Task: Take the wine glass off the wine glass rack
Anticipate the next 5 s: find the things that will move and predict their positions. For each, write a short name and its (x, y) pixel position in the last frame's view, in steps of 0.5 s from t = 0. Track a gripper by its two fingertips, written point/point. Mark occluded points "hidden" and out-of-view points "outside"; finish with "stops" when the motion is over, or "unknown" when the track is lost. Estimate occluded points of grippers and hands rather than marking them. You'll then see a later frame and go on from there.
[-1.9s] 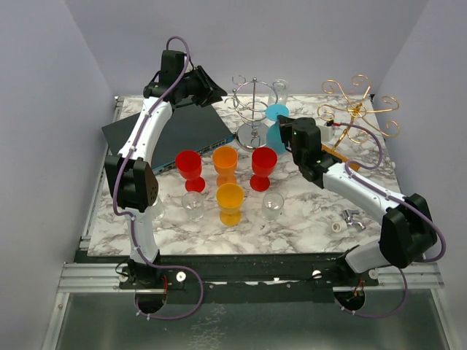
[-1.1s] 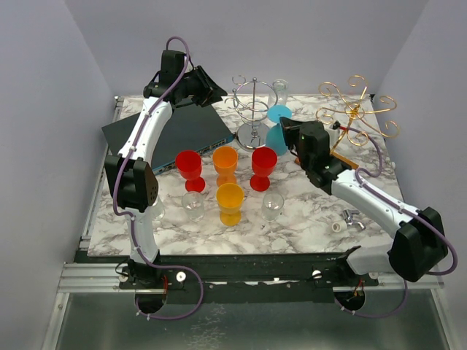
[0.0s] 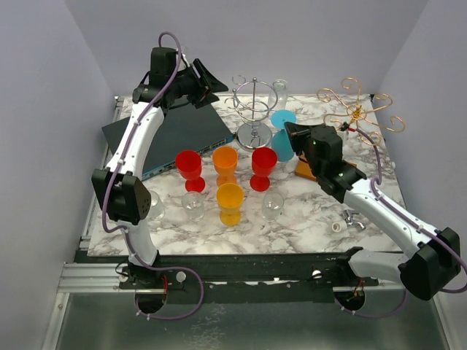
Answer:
blue wine glass: (283, 139) (284, 140) (284, 140) (284, 142) (285, 142) (287, 142) (288, 141) (290, 141) (290, 142) (290, 146) (291, 149)
gold wire rack with wooden base: (344, 133) (345, 135) (345, 137) (346, 138) (346, 139) (347, 140) (347, 141) (348, 145) (349, 147) stops
robot's left gripper: (218, 97)/(226, 87) (232, 112)/(239, 103) (265, 124)/(270, 116) (272, 125)/(276, 119) (277, 124)/(279, 121) (281, 123)/(281, 122) (284, 121)/(284, 121) (285, 121)/(285, 121) (284, 122)/(284, 122) (283, 124)/(283, 124) (285, 129)/(285, 129)
robot's right gripper: (288, 124)/(288, 124) (289, 125)/(289, 125) (290, 125)/(290, 125) (290, 127)/(290, 127) (291, 128)/(291, 128) (291, 128)/(291, 128) (291, 124)/(293, 131) (292, 121)/(299, 133) (295, 126)/(304, 140) (292, 132)/(304, 144) (293, 136)/(307, 148)

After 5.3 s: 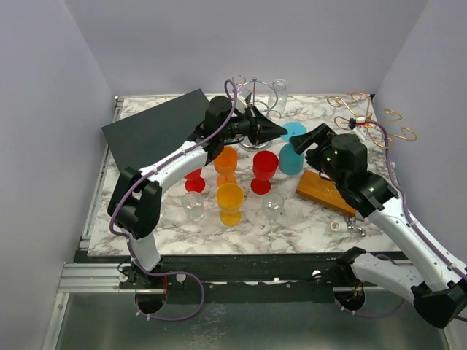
blue wine glass: (292, 152) (293, 159) (293, 165) (293, 163) (293, 162) (293, 158) (293, 154) (293, 149) (291, 145) (287, 141) (288, 139)
gold wire rack with wooden base: (350, 149) (352, 151) (355, 153) (358, 157) (361, 161) (364, 164) (366, 166) stops
chrome tap with white fitting: (349, 225) (349, 227) (349, 228) (350, 230) (351, 231) (351, 233) (352, 235) stops
robot's left gripper: (287, 132)/(287, 132) (289, 139)/(289, 139) (287, 144)/(287, 144) (285, 145)/(285, 145) (284, 142)/(284, 142) (284, 138)/(284, 138) (285, 132)/(285, 132) (286, 130)/(286, 130) (284, 126)/(284, 126) stops
robot's right gripper: (294, 138)/(309, 150) (296, 144)/(312, 155) (299, 147)/(316, 157) (301, 147)/(317, 158) (306, 146)/(318, 159) (307, 150)/(319, 162) (309, 157)/(320, 168) (305, 166)/(316, 176) (299, 171)/(306, 178) (295, 175)/(298, 178) (295, 177)/(297, 179)

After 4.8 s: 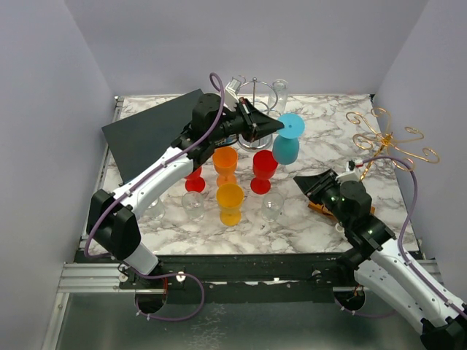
robot's left gripper: (283, 125)/(283, 125) (285, 121)/(285, 121) (286, 122)/(286, 122) (287, 123)/(287, 123) (287, 124)/(287, 124) (287, 124)/(287, 124) (287, 124)/(287, 124) (287, 124)/(287, 124) (286, 123)/(286, 123) (281, 127)/(281, 127) (276, 133)/(276, 133)
robot's right gripper: (295, 178)/(297, 179) (298, 179)/(300, 180) (301, 173)/(302, 174) (300, 164)/(300, 164) (297, 157)/(297, 157) (292, 148)/(292, 148) (293, 148)/(293, 148) (297, 141)/(297, 141) (301, 131)/(300, 131) (298, 141)/(300, 147) (297, 154)/(305, 162)

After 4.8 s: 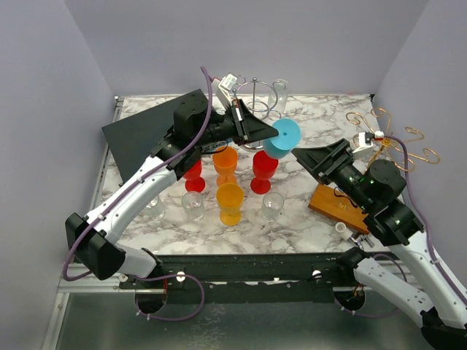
blue wine glass: (281, 139) (281, 142) (279, 149) (278, 151) (273, 147) (273, 148) (277, 148) (282, 150) (295, 152) (307, 160) (311, 164)
gold wire rack with wooden base: (367, 168) (371, 175) (373, 175) (374, 175) (374, 175) (374, 175) (374, 175) (374, 175) (372, 176) (374, 178) (375, 180)
chrome tap with white fitting: (352, 237) (355, 242) (356, 244) stops
robot's left gripper: (278, 132)/(278, 132) (274, 132)/(274, 132) (265, 132)/(265, 132) (264, 131)/(264, 131) (253, 127)/(253, 127) (250, 127)/(250, 127) (251, 129)/(251, 129) (254, 140)/(251, 124) (248, 132)/(258, 124) (259, 140)/(272, 138) (261, 145)/(275, 145)
robot's right gripper: (295, 149)/(300, 157) (300, 158)/(308, 164) (295, 162)/(304, 166) (295, 162)/(302, 166) (292, 161)/(297, 165) (285, 160)/(287, 162) (284, 163)/(283, 164) (289, 163)/(289, 163) (299, 159)/(299, 159) (309, 163)/(309, 163) (317, 169)/(317, 169)

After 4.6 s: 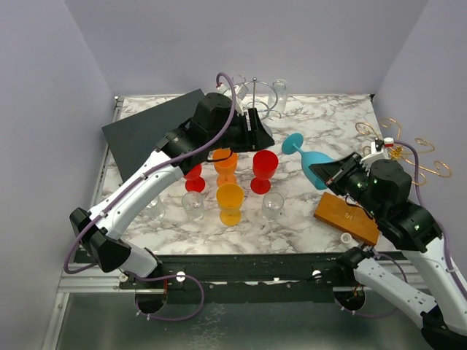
blue wine glass: (311, 163) (312, 164) (313, 165) (312, 165) (308, 162) (311, 157) (313, 153) (316, 149) (320, 145) (314, 137) (299, 125)
robot's left gripper: (260, 143)/(274, 142) (261, 145)/(275, 145) (263, 147)/(277, 148) (281, 175)/(294, 180) (297, 186)/(312, 192) (301, 172)/(314, 174) (305, 168)/(317, 169) (310, 164)/(313, 164) (306, 157)/(306, 157) (298, 145)/(298, 145) (282, 132)/(282, 132)
robot's right gripper: (313, 166)/(313, 166) (317, 170)/(317, 170) (311, 167)/(311, 167) (312, 169)/(312, 169) (311, 162)/(311, 162) (311, 158)/(311, 158) (312, 154)/(312, 154) (314, 152)/(314, 152) (312, 148)/(314, 158) (310, 147)/(316, 165) (309, 151)/(317, 168)

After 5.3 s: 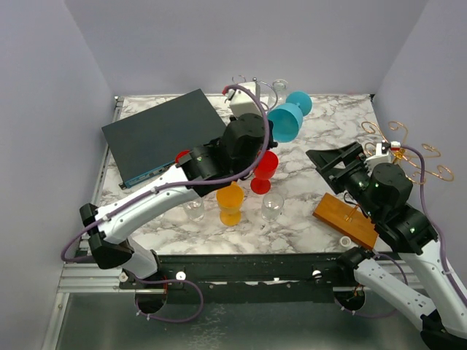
blue wine glass: (288, 118) (276, 153) (264, 189) (253, 222) (253, 229) (255, 226) stops
robot's left gripper: (271, 123)/(271, 123) (256, 146)/(256, 146) (248, 189)/(248, 189) (239, 215)/(239, 215) (242, 220)/(242, 220) (243, 218)/(245, 218) (242, 215)/(252, 219) (249, 202)/(262, 206) (277, 133)/(293, 132) (309, 125)/(324, 121) (338, 116)/(348, 109)
robot's right gripper: (308, 151)/(317, 167) (308, 150)/(320, 164) (308, 150)/(321, 163) (308, 150)/(322, 163) (309, 151)/(322, 163) (309, 152)/(323, 164) (309, 153)/(323, 164) (309, 153)/(323, 165) (305, 172)/(320, 184) (305, 184)/(321, 195) (303, 189)/(320, 200)

